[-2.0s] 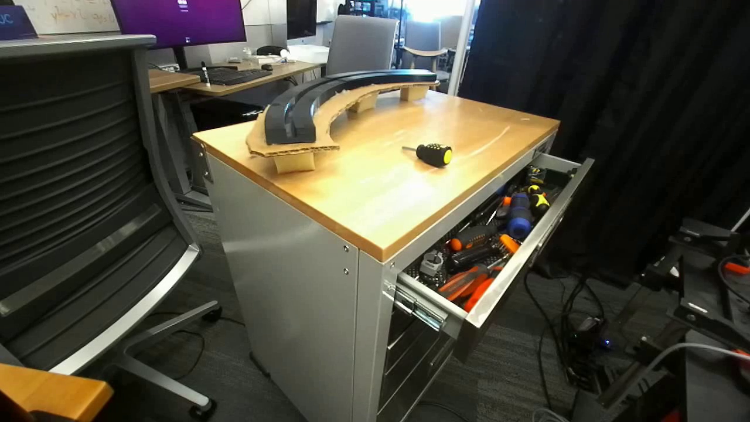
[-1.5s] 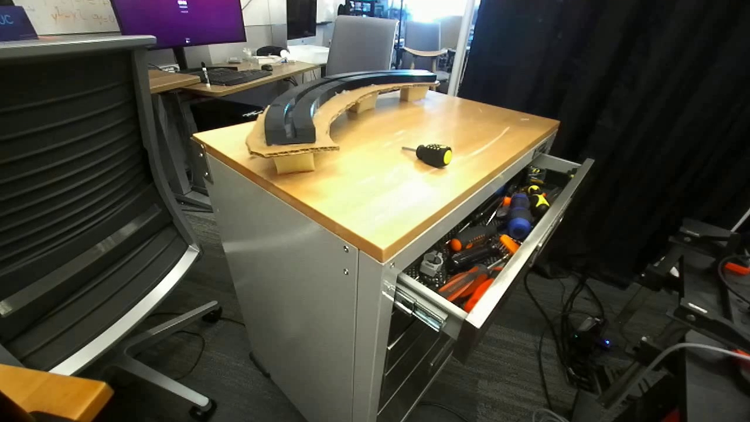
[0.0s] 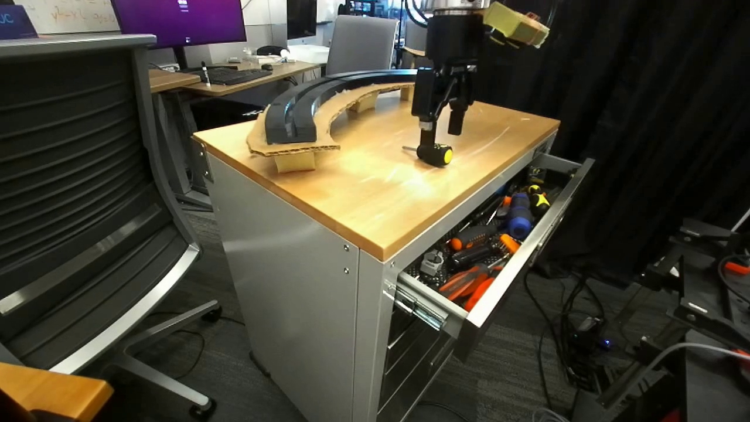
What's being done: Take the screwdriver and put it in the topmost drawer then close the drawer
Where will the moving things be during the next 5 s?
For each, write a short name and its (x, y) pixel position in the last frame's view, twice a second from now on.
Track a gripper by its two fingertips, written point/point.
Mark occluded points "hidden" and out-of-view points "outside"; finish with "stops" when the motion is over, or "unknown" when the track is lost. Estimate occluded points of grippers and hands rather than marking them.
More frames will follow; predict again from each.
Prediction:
black and yellow stubby screwdriver: (431, 154) (431, 154) (437, 154) (465, 154) (514, 155) (538, 158) (543, 167) (537, 179) (533, 186) stops
gripper: (454, 136)/(429, 147) (437, 141)/(415, 153) (437, 155)/(428, 161) (468, 154)/(457, 159) (519, 154)/(506, 159) (549, 157)/(531, 160) (555, 158)/(532, 161) (570, 157)/(521, 163) (596, 177)/(552, 187) (596, 173)/(555, 188) (560, 179)/(527, 193)

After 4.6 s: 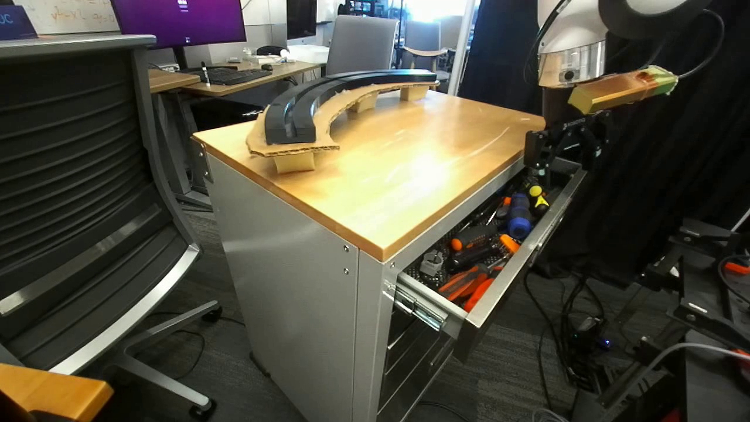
black and yellow stubby screwdriver: (533, 186) (533, 187) (530, 188) (529, 189) (529, 189) (528, 189) (522, 187) (511, 184) hidden hidden hidden
metal tool drawer: (492, 243) (492, 243) (492, 243) (492, 243) (492, 243) (491, 243) (486, 242) (475, 239) (465, 235) stops
gripper: (587, 171)/(546, 187) (556, 183)/(528, 195) (545, 186)/(539, 189) (546, 184)/(540, 187) (582, 175)/(556, 191) (603, 180)/(577, 203) (576, 201)/(567, 209) (556, 201)/(553, 204) (531, 188)/(528, 192) (530, 185)/(526, 189) (543, 136)/(521, 154)

